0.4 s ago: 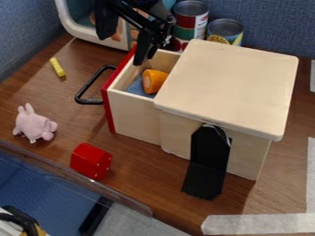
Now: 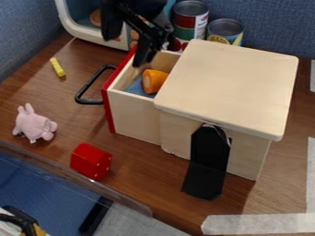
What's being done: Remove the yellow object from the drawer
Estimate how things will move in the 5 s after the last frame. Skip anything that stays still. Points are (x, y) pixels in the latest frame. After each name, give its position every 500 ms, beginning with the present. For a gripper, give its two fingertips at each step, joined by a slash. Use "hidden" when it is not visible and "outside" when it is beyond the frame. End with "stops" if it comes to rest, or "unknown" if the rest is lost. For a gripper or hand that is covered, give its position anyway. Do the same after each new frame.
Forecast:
orange-yellow toy carrot piece: (157, 81) (157, 81) (157, 81) (157, 81) (157, 81) (157, 81) (157, 82) (151, 77) (140, 67) (129, 57) (92, 49)
black robot gripper: (107, 40)/(137, 67) (119, 42)/(135, 70) (130, 44)/(132, 74) (133, 47)/(129, 78) (144, 54)/(138, 84) (159, 65)/(153, 94) (162, 74)/(156, 97) (154, 71)/(148, 91) (141, 61)/(135, 80) (129, 51)/(123, 69) (92, 42)/(90, 59)

